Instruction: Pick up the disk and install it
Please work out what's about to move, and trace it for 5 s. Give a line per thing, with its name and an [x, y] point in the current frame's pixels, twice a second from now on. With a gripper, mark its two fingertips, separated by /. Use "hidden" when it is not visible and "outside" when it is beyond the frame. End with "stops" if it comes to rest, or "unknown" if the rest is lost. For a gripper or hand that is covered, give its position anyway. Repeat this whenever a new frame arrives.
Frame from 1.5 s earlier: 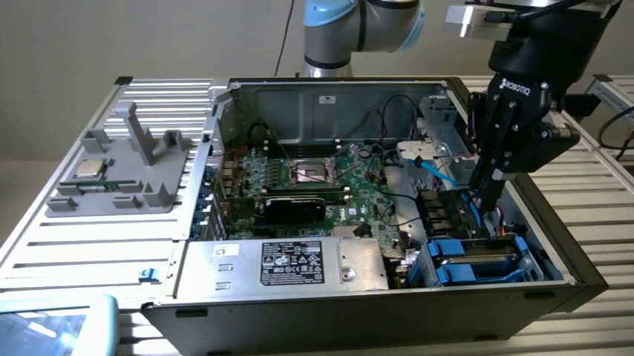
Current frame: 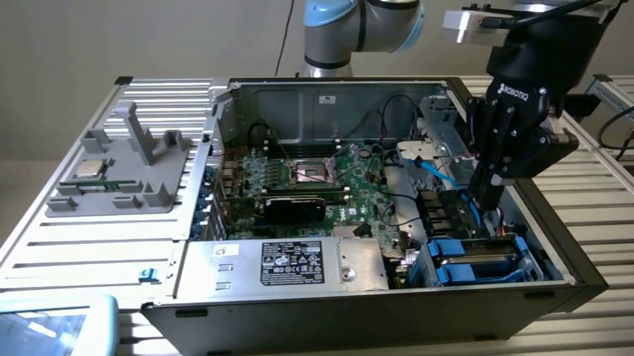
gripper: [479, 193]/[486, 201] [478, 195]/[486, 202] [478, 196]/[486, 203] [478, 196]/[485, 204] [478, 197]/[485, 205] [480, 200]/[482, 203] [480, 200]/[482, 203] [480, 200]/[482, 203] [480, 200]/[483, 203] [479, 200]/[482, 203] [482, 208]/[485, 211]

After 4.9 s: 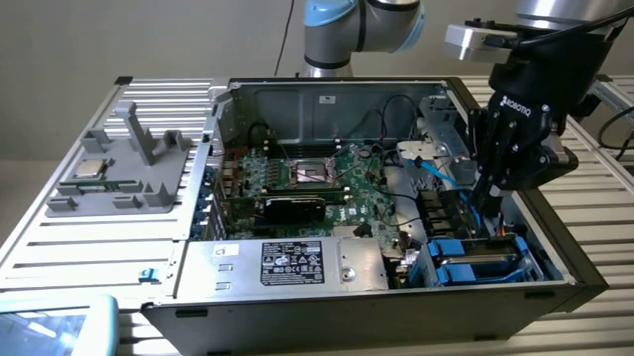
gripper: [481, 206]/[484, 209] [482, 213]/[485, 216] [482, 219]/[485, 222] [480, 221]/[483, 225] [477, 221]/[480, 225] [475, 223]/[477, 227] [474, 224]/[477, 228] [474, 223]/[476, 227] [475, 226]/[477, 230] stops

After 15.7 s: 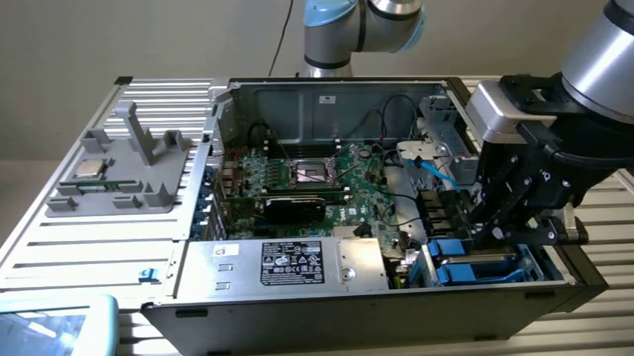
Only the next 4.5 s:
gripper: [478, 220]/[486, 237] [487, 210]/[496, 226] [493, 204]/[502, 220] [499, 200]/[508, 216] [501, 195]/[510, 211] [499, 192]/[508, 208] [499, 192]/[508, 208] [499, 192]/[508, 208] [500, 193]/[508, 207] [504, 200]/[504, 200]

